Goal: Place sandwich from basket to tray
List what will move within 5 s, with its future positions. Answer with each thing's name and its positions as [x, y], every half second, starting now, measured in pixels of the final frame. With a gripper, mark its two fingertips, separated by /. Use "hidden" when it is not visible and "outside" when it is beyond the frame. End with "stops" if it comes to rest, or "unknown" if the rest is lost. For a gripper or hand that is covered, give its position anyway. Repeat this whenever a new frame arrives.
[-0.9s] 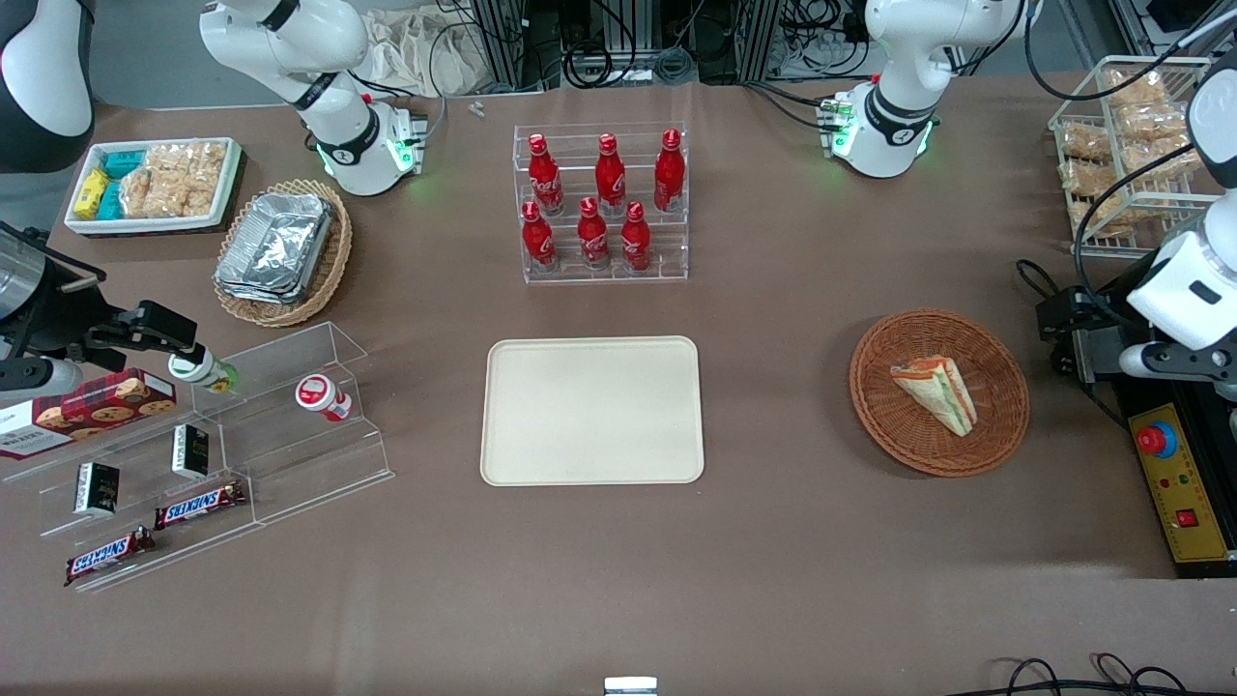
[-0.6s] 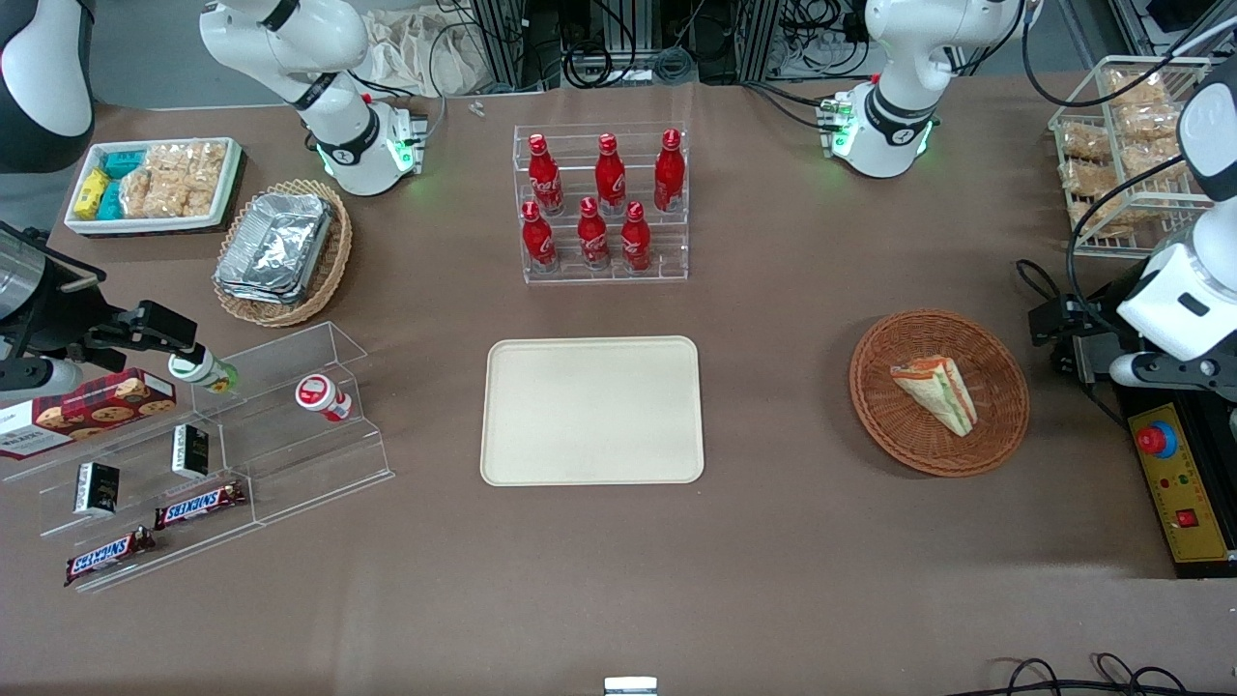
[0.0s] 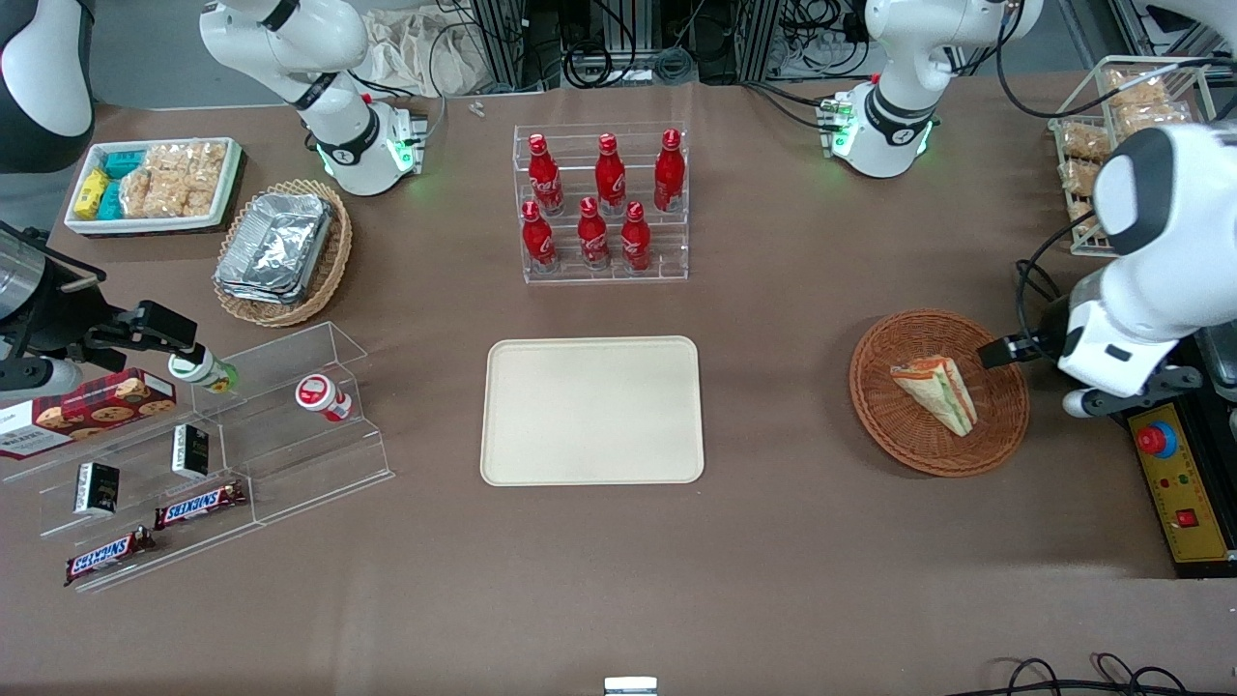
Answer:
gripper: [986, 365]/[1048, 347] [942, 374]/[988, 346] [925, 372]/[969, 346] [920, 383]/[962, 357] [919, 389]/[960, 361] [926, 388]/[967, 358] [956, 343]/[1013, 323] [984, 314]/[1054, 308] [961, 381]/[1013, 350] [933, 413]/[967, 372] [929, 405]/[962, 364]

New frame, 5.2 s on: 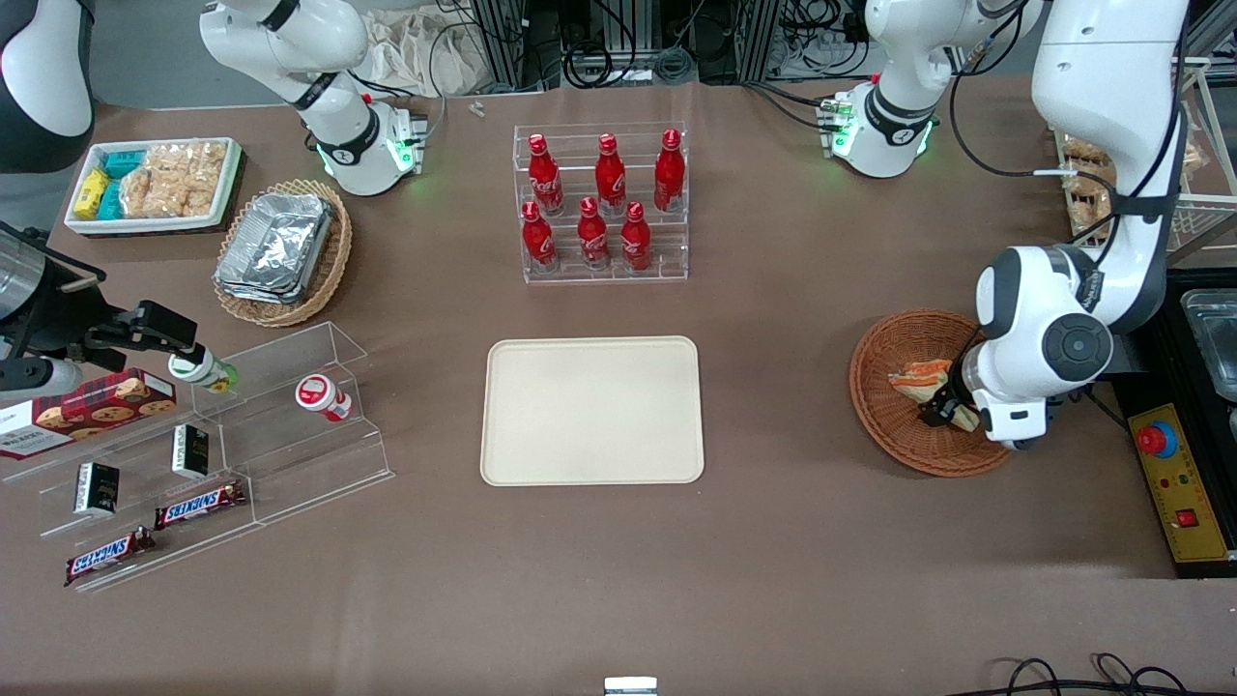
wrapped triangular sandwich: [939, 392] [937, 396] [946, 407] [950, 386] [837, 369] hidden hidden hidden hidden [671, 408] [671, 408]
gripper: [929, 411]/[959, 369] [930, 414]/[944, 386] [946, 418]/[951, 405] [970, 387]/[976, 377] [802, 373]/[812, 366] [668, 399]/[677, 396] [660, 401]/[669, 399] [660, 402]/[673, 400] [640, 414]/[689, 406] [747, 404]/[811, 390] [918, 392]/[987, 381]

